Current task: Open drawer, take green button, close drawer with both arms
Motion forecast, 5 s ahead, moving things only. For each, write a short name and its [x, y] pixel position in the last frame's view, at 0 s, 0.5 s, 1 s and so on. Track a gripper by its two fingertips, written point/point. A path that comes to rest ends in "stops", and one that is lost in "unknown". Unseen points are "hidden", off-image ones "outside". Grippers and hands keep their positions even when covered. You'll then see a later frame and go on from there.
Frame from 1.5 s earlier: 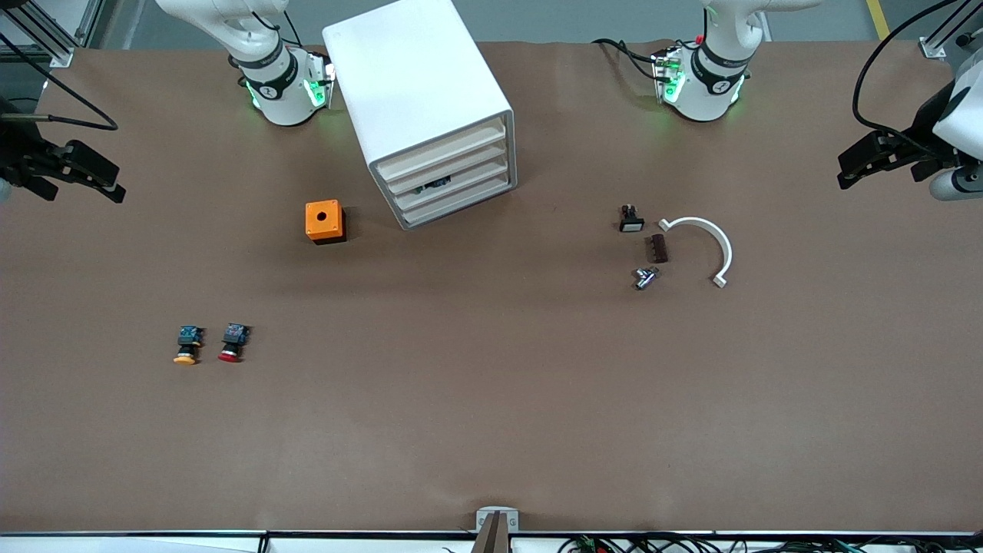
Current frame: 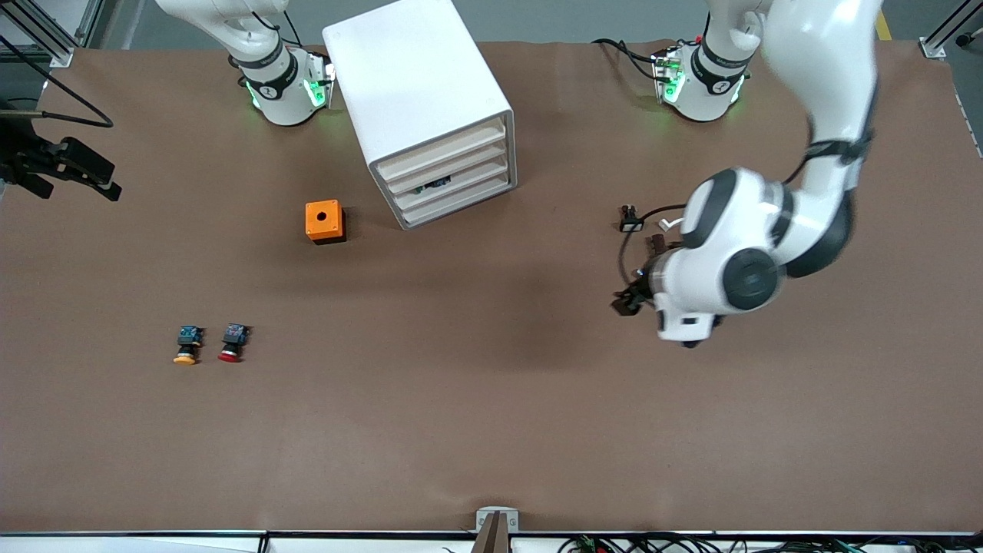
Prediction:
green button: [432, 184] [432, 184] [432, 184] [432, 184] [432, 184] [433, 186] [441, 203] [465, 252] [468, 261] stops
white drawer: [432, 146] [432, 146] [432, 146] [432, 146] [432, 146] [433, 148] [441, 166] [463, 214] [467, 221] stops
robot's left gripper: [617, 292]/[648, 257] [543, 268]/[549, 226] [504, 244]/[496, 210] [478, 202]/[469, 183] [471, 191]/[463, 175] [460, 174]/[456, 166] [469, 197]/[467, 193] [499, 247]/[497, 244] [506, 277]/[499, 256] [557, 315]/[548, 278] [618, 344]/[615, 296]
robot's right gripper: [53, 193]/[117, 196] [56, 194]/[120, 195] [57, 193]/[120, 195] [57, 193]/[120, 195] [57, 193]/[120, 195] [57, 193]/[120, 195] [58, 194]/[121, 195] [89, 229]/[148, 231] [99, 253]/[153, 261] [214, 239]/[252, 272] [368, 230]/[393, 268]

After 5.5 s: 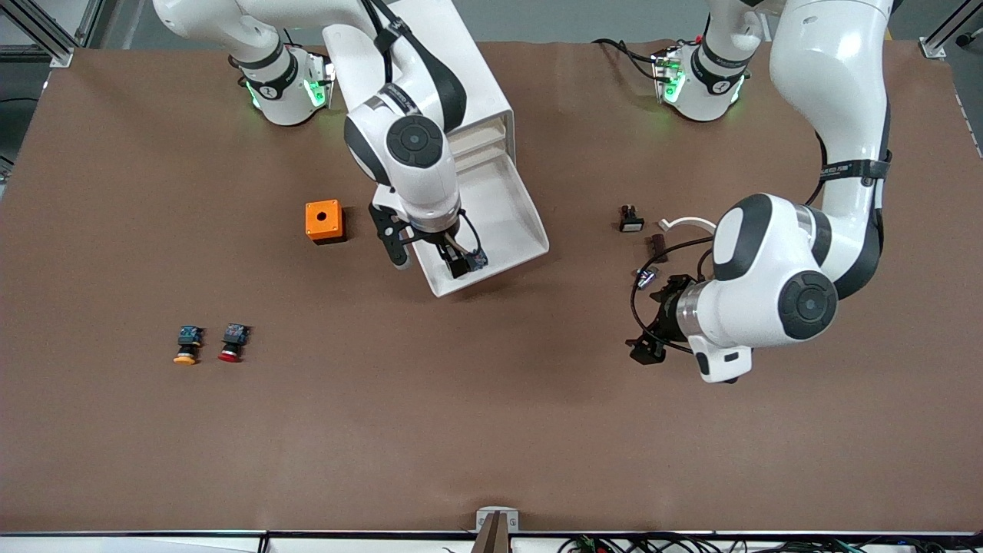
green button: [468, 261] [468, 264] [468, 266] [468, 267] [433, 276] [311, 287] [268, 315] [269, 321] [273, 324] [277, 332] [281, 339]
white drawer: [467, 221] [467, 221] [467, 221] [467, 221] [467, 221] [467, 221] [455, 195] [441, 165] [432, 146] stops
robot's left gripper: [632, 340]/[653, 296] [604, 326]/[642, 299] [567, 321]/[605, 300] [552, 308]/[590, 289] [541, 306]/[578, 289] [518, 289]/[556, 274] [484, 260]/[520, 244] [450, 206]/[484, 188] [450, 205]/[483, 184] [557, 289]/[595, 262] [697, 316]/[740, 285]
robot's right gripper: [436, 232]/[455, 269] [450, 239]/[467, 276] [457, 240]/[475, 276] [466, 254]/[475, 271] [432, 259]/[442, 276] [307, 269]/[325, 282] [255, 305]/[274, 311] [264, 317]/[282, 319] [262, 318]/[279, 321] [268, 329]/[284, 332] [261, 333]/[291, 338]

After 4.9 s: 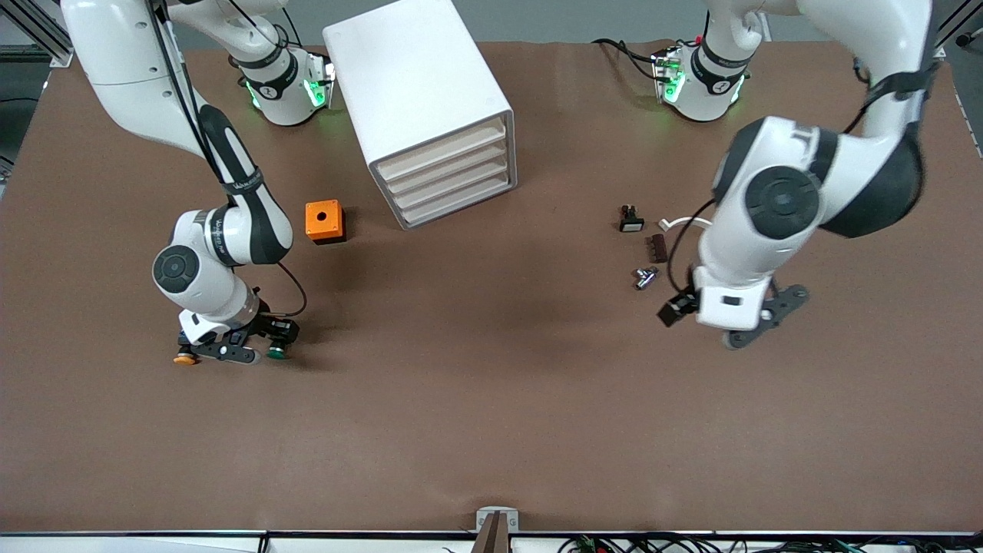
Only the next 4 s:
robot's left gripper: [672, 315]/[713, 283] [797, 275]/[853, 253] [828, 179]/[892, 172] [808, 151]/[872, 145] [819, 156]/[885, 149] [826, 158]/[892, 150] stops
robot's right gripper: [264, 333]/[290, 338] [237, 325]/[277, 332] [141, 289]/[192, 292] [95, 261]/[153, 263] [74, 248]/[137, 251] [38, 221]/[109, 224] [54, 205]/[116, 207] [57, 196]/[118, 197] [39, 193]/[106, 195]

